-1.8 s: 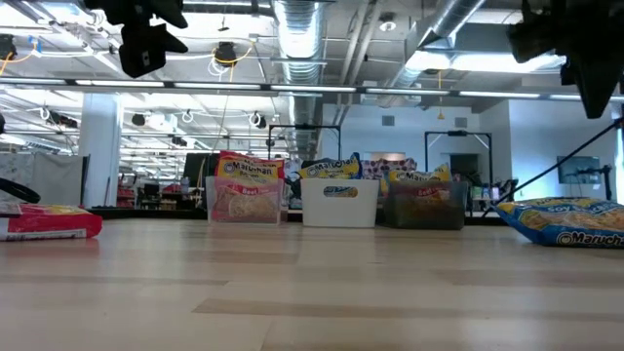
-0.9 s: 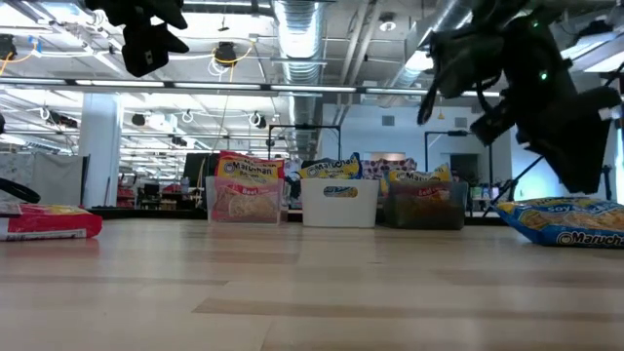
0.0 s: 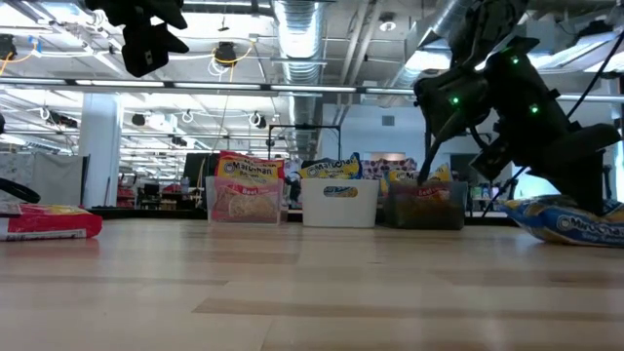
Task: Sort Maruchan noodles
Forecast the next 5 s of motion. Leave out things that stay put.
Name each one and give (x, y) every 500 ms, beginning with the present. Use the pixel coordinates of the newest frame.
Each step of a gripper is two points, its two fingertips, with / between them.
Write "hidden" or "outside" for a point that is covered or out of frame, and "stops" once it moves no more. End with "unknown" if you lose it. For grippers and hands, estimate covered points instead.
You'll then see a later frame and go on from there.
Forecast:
blue Maruchan soy sauce ramen packet: (575, 220) (536, 201) (486, 178) (360, 127) (343, 123) (338, 144) (340, 156) (339, 160) (339, 163) (340, 167) (342, 171)
robot's right gripper: (601, 218)/(592, 215) (592, 210)/(591, 210) (500, 171)/(500, 170) (376, 127)/(376, 127) (354, 125)/(354, 124) (351, 145)/(351, 144) (355, 159)/(355, 158) (350, 162)/(353, 159) (352, 137)/(357, 133) (318, 144)/(322, 144) (313, 159)/(318, 159)

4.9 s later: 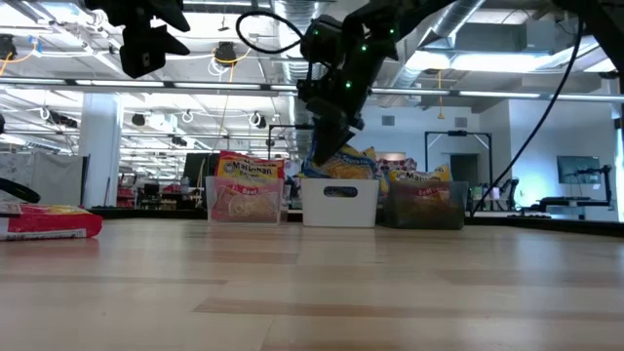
blue Maruchan soy sauce ramen packet: (341, 171) (343, 173) (344, 175) (345, 176) (345, 177) (346, 178) (347, 178) stops
robot's left gripper: (189, 49)/(188, 30) (189, 49)/(189, 30) (189, 49)/(188, 30) (189, 50)/(188, 30) (190, 51)/(190, 33) (189, 52)/(189, 34) (188, 55)/(189, 37) (189, 55)/(189, 37) (189, 55)/(189, 37) (189, 55)/(189, 37) (192, 59)/(192, 43)
robot's right gripper: (316, 162)/(321, 162) (316, 182)/(321, 181) (312, 157)/(317, 157) (317, 136)/(323, 136) (298, 136)/(304, 136) (312, 167)/(319, 166) (307, 184)/(314, 184) (315, 135)/(322, 135) (331, 143)/(337, 144) (320, 162)/(326, 163) (318, 145)/(324, 146)

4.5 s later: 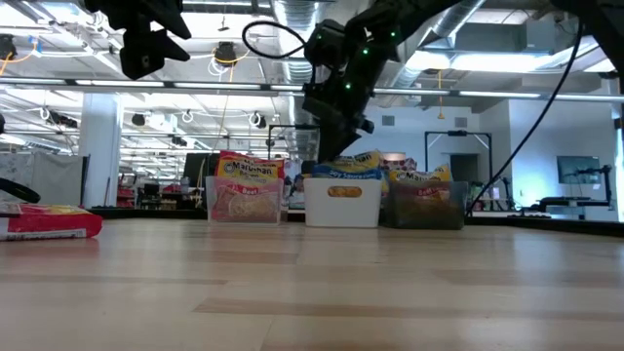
robot's left gripper: (189, 55)/(189, 37) (192, 59)/(192, 43) (196, 65)/(196, 53) (196, 65)/(196, 53) (195, 67)/(195, 55) (181, 46)/(179, 35) (183, 53)/(182, 49) (184, 51)/(184, 53) (159, 45)/(149, 29) (113, 66)/(96, 42) (85, 133)/(63, 114)
robot's right gripper: (320, 162)/(326, 163) (318, 145)/(324, 146) (322, 125)/(327, 126) (323, 157)/(328, 158) (326, 128)/(332, 130) (342, 122)/(347, 124) (355, 118)/(358, 120) (363, 120)/(366, 122) (363, 114)/(366, 117) (366, 101)/(367, 105) (359, 88)/(359, 94)

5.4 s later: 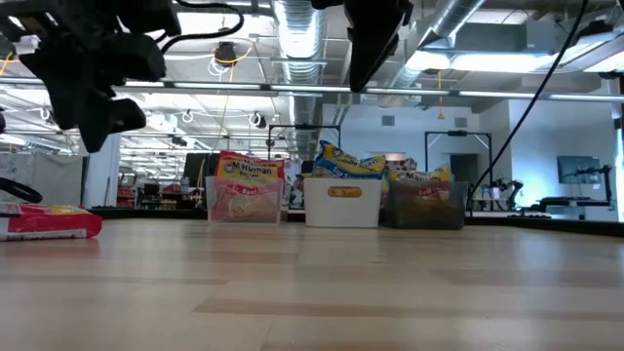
red Maruchan beef ramen packet: (41, 222) (41, 222) (41, 222) (37, 223) (28, 223) (19, 224) (51, 214) (134, 189) (228, 149) (250, 146) (250, 158)
robot's left gripper: (94, 146)/(71, 125) (100, 178)/(81, 161) (99, 187)/(77, 169) (91, 204)/(65, 191) (51, 232)/(22, 219) (38, 226)/(30, 221) (86, 205)/(85, 205) (172, 170)/(172, 170) (257, 124)/(257, 124) (272, 111)/(272, 111) (267, 129)/(267, 129)
robot's right gripper: (354, 85)/(356, 92) (353, 85)/(354, 91) (349, 83)/(351, 90) (344, 81)/(346, 88) (346, 78)/(347, 86) (346, 78)/(347, 86) (346, 89)/(349, 96) (369, 94)/(373, 95) (381, 52)/(385, 54) (391, 51)/(395, 52) (398, 57)/(401, 57)

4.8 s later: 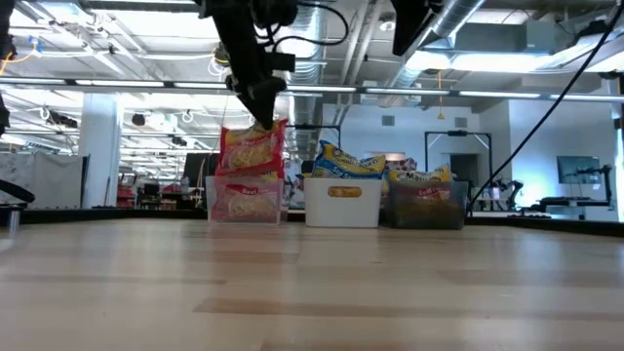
red Maruchan beef ramen packet: (251, 156) (249, 160) (248, 168) (247, 176) (246, 180) (246, 181) (246, 181) (246, 181) (246, 181) (244, 183) (241, 186)
robot's left gripper: (268, 125)/(268, 125) (263, 128)/(263, 128) (257, 135)/(257, 135) (256, 138)/(258, 139) (255, 135)/(258, 136) (283, 133)/(286, 132) (282, 145)/(285, 143) (292, 132)/(296, 130) (303, 145)/(307, 142) (280, 159)/(284, 157) (275, 172)/(279, 171)

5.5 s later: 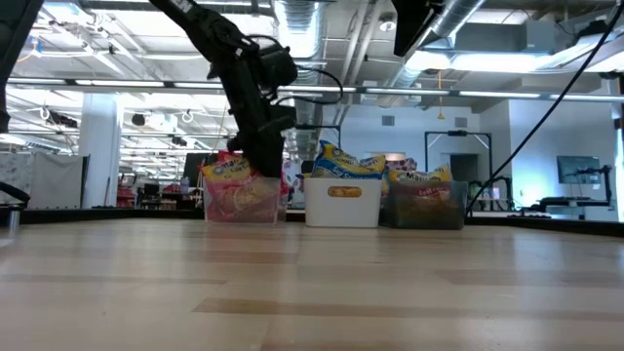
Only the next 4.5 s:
red Maruchan beef ramen packet: (239, 188) (247, 188) (255, 188) stops
clear plastic bin: (243, 201) (248, 201) (253, 201) stops
robot's left gripper: (271, 179)/(275, 179) (277, 199)/(281, 198) (280, 164)/(283, 162) (238, 110)/(240, 107) (185, 53)/(186, 45) outside outside outside outside outside
robot's right gripper: (396, 56)/(399, 57) (396, 56)/(399, 57) (396, 56)/(400, 57) (398, 53)/(402, 56) (403, 38)/(406, 44) (413, 11)/(417, 28) outside/(419, 19) outside/(419, 16) outside/(419, 15) outside/(423, 10)

